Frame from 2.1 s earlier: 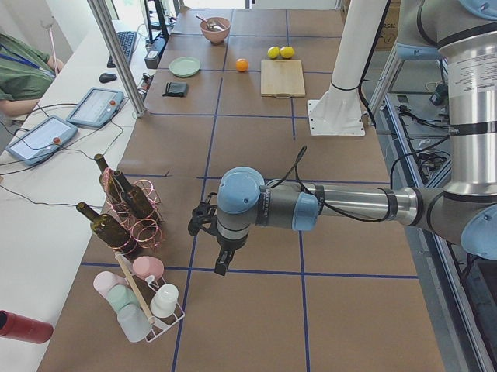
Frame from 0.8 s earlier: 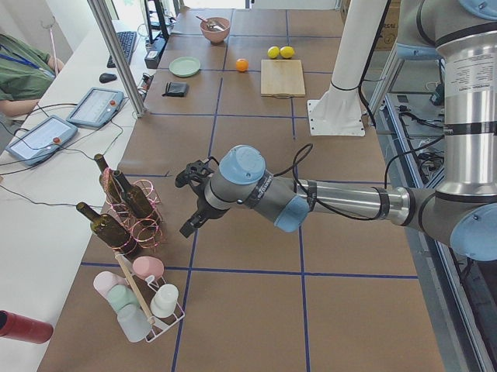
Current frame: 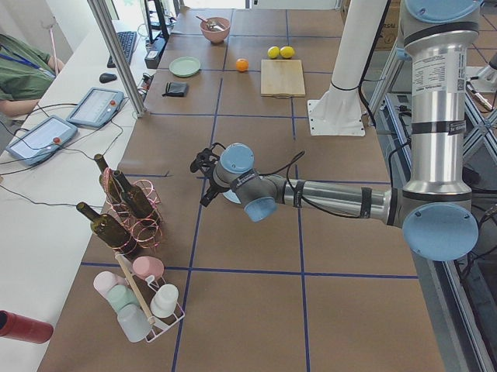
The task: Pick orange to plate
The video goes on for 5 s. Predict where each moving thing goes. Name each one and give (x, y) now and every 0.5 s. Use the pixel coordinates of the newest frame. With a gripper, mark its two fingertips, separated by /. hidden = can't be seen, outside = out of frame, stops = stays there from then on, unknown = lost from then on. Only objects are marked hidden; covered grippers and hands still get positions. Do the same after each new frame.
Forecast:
light blue plate: (241, 187) (241, 187) (241, 187) (241, 186) (241, 185) (240, 160) (237, 130) (236, 112) stops
robot's left gripper: (205, 201)/(221, 183) (221, 205)/(228, 188) (233, 204)/(235, 193) (236, 209)/(238, 198) (239, 203)/(239, 200) (241, 181)/(241, 181) (234, 142)/(234, 142) (232, 123)/(232, 123) (232, 125)/(232, 125) (230, 128)/(233, 117) (214, 140)/(224, 127)

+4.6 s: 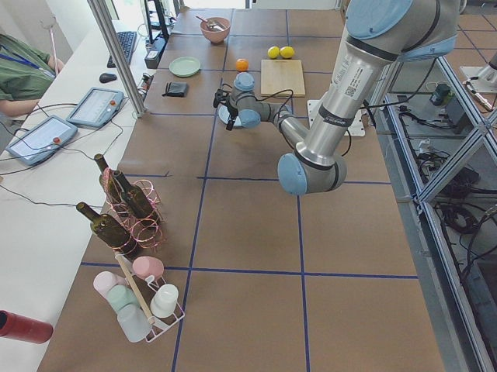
orange: (241, 65) (241, 65) (241, 65) (241, 65) (241, 65) (241, 65) (241, 65) (241, 65) (239, 66) (237, 69) (233, 88)
robot's left gripper: (229, 129)/(233, 116) (211, 144)/(222, 131) (185, 205)/(202, 189) (201, 266)/(213, 240) (210, 273)/(219, 246) (207, 268)/(217, 241) stops
robot's right gripper: (253, 6)/(250, 0) (252, 5)/outside (248, 8)/(243, 2) (246, 10)/(240, 5) (242, 30)/(238, 24) (241, 56)/(238, 48) (240, 67)/(238, 59) (241, 72)/(239, 62) (242, 74)/(239, 64) (237, 77)/(235, 69) (231, 96)/(231, 87)

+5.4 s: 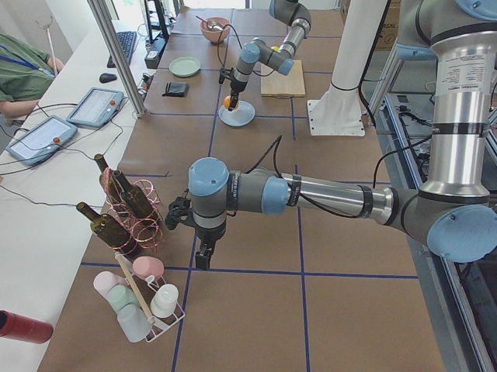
robot's left gripper: (206, 266)/(216, 240) (206, 264)/(217, 238) (206, 264)/(217, 237) (207, 264)/(218, 238) (210, 266)/(220, 239) (213, 262)/(222, 235) (216, 263)/(225, 235) (219, 265)/(228, 237) (224, 266)/(232, 238) stops
robot's right gripper: (229, 113)/(230, 103) (233, 119)/(234, 109) (233, 120)/(234, 107) (222, 99)/(221, 87) (210, 56)/(206, 46) (227, 30)/(223, 22) (245, 19)/(242, 11) (249, 11)/(248, 5) stops

